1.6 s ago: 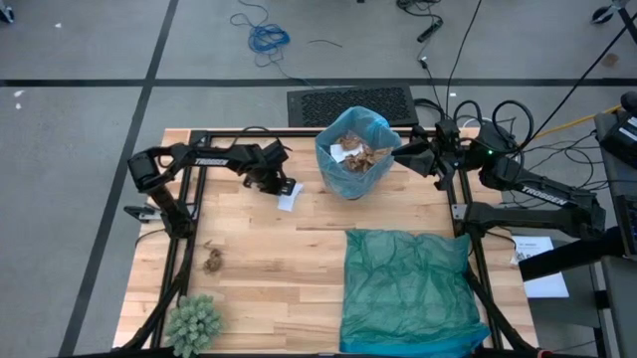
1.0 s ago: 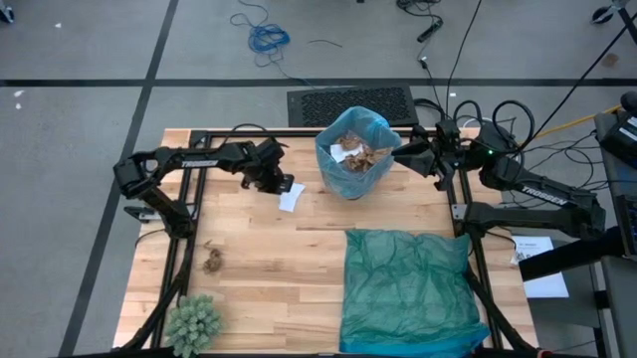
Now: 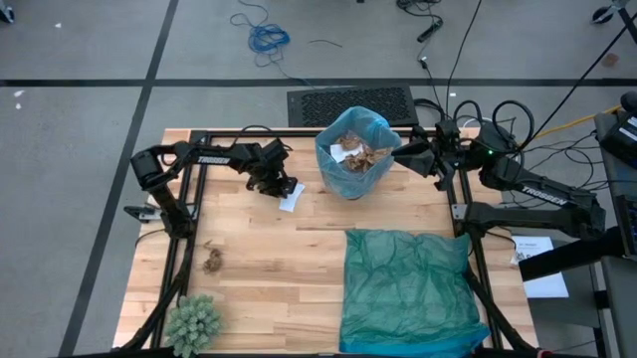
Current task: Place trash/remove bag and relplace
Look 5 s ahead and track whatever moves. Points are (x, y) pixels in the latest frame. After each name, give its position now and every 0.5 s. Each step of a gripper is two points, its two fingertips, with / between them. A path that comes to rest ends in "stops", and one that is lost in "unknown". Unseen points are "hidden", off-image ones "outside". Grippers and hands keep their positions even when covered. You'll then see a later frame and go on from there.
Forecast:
white paper scrap: (291, 196) (292, 196) (292, 196) (292, 193) (303, 155) (332, 122) (350, 140) (347, 148) stops
robot's left gripper: (281, 197)/(287, 198) (284, 200)/(290, 201) (286, 199)/(287, 199) (284, 196)/(284, 196) (295, 159)/(295, 159) (330, 114)/(330, 114) (341, 144)/(342, 144) (346, 135)/(351, 139) (303, 139)/(309, 148) (281, 192)/(287, 201) (242, 208)/(246, 212)

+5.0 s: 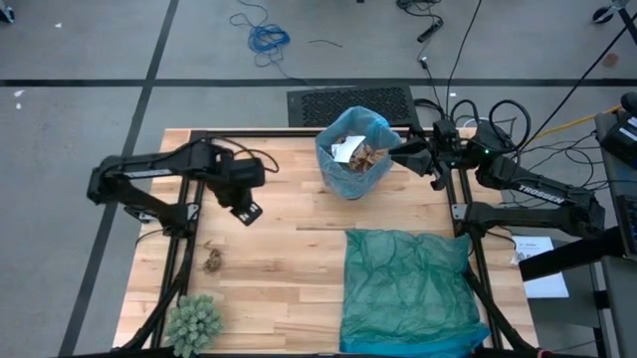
crumpled brown scrap: (212, 261) (212, 261) (212, 261) (211, 263) (229, 268) (279, 218) (334, 150) (359, 135) (359, 147) hidden hidden
blue trash bag: (356, 152) (356, 152) (356, 152) (356, 152) (356, 152) (356, 152) (356, 152) (356, 152) (354, 153) (346, 160) (336, 177)
small brown trash bin: (355, 159) (355, 159) (355, 159) (355, 159) (355, 159) (355, 159) (355, 159) (355, 159) (354, 159) (346, 166) (336, 182)
robot's left gripper: (242, 208)/(246, 212) (230, 233)/(235, 236) (211, 248)/(220, 251) (206, 258)/(218, 263) (234, 270)/(242, 271) (300, 234)/(300, 234) (334, 131)/(334, 131) (364, 136)/(364, 136) (362, 153)/(362, 154) (345, 169)/(345, 169) (332, 206)/(332, 206)
robot's right gripper: (391, 156)/(388, 152) (390, 156)/(388, 151) (390, 156)/(388, 151) (390, 156)/(388, 151) (390, 156)/(388, 151) (390, 156)/(388, 151) (396, 151)/(394, 146) (395, 144)/(393, 139) (383, 137)/(382, 131) (373, 139)/(372, 133) (374, 139)/(373, 133)

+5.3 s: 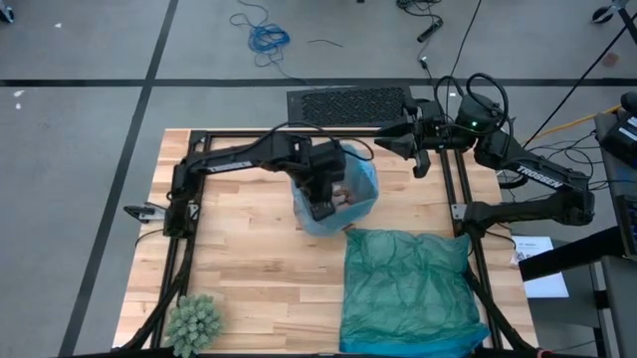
blue trash bag: (333, 189) (333, 189) (333, 190) (333, 190) (333, 189) (328, 186) (324, 183) stops
small brown trash bin: (333, 193) (333, 193) (333, 193) (333, 193) (333, 193) (328, 191) (324, 190) stops
robot's left gripper: (327, 200)/(327, 200) (338, 187)/(341, 194) (301, 158)/(302, 159) (251, 125)/(251, 125) (220, 119)/(220, 119) (216, 118)/(216, 118) (216, 120)/(216, 120) (215, 121)/(215, 121) (219, 121)/(219, 121) (219, 117)/(219, 117) (213, 116)/(213, 116)
robot's right gripper: (374, 140)/(373, 134) (375, 143)/(373, 136) (353, 157)/(352, 155) (325, 168)/(325, 167) (325, 189)/(325, 188) (321, 201)/(321, 200) (317, 200)/(317, 200) (315, 198)/(315, 198) (311, 180)/(311, 180) (329, 183)/(329, 180) (330, 223)/(329, 216)

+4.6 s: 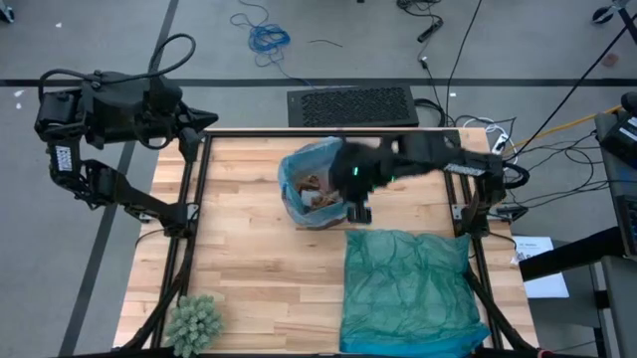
white paper scrap: (311, 197) (310, 196) (309, 194) (309, 193) hidden hidden (300, 197) stops
blue trash bag: (321, 182) (321, 181) (321, 179) (320, 179) (317, 183) (313, 188) (309, 190) stops
small brown trash bin: (321, 189) (321, 188) (321, 186) (320, 186) (316, 191) (310, 197) stops
robot's left gripper: (219, 117)/(219, 117) (206, 114)/(206, 114) (180, 123)/(180, 123) (176, 133)/(176, 133) (188, 137)/(188, 137) (214, 141)/(214, 141) (263, 132)/(263, 132) (266, 126)/(266, 126) (257, 122)/(257, 122) stops
robot's right gripper: (335, 195)/(335, 191) (329, 227)/(328, 220) (328, 226)/(328, 218) (330, 223)/(330, 223) (315, 227)/(315, 227) (294, 184)/(294, 184) (315, 151)/(319, 142) (341, 151)/(346, 144) (329, 164)/(333, 157) stops

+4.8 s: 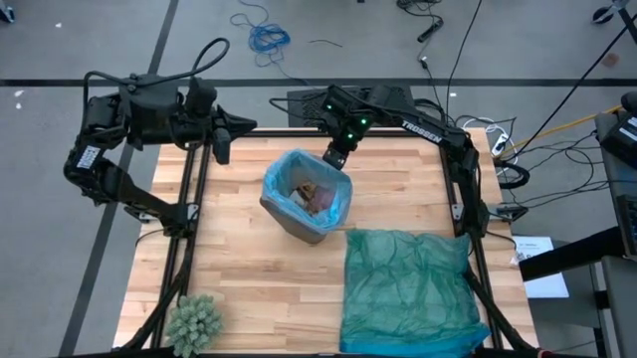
robot's left gripper: (257, 123)/(257, 123) (257, 123)/(257, 123) (257, 124)/(257, 124) (257, 124)/(257, 124) (256, 126)/(256, 126) (265, 130)/(265, 130) (263, 129)/(263, 129) (265, 120)/(265, 120) (295, 128)/(295, 128) (313, 135)/(313, 143) (321, 153)/(321, 153)
robot's right gripper: (329, 160)/(330, 158) (326, 164)/(327, 163) (329, 154)/(329, 154) (328, 137)/(328, 137) (323, 123)/(323, 123) (329, 132)/(333, 125) (326, 133)/(327, 132) (325, 131)/(325, 131) (327, 129)/(327, 129) (326, 128)/(326, 128) (324, 125)/(324, 125)

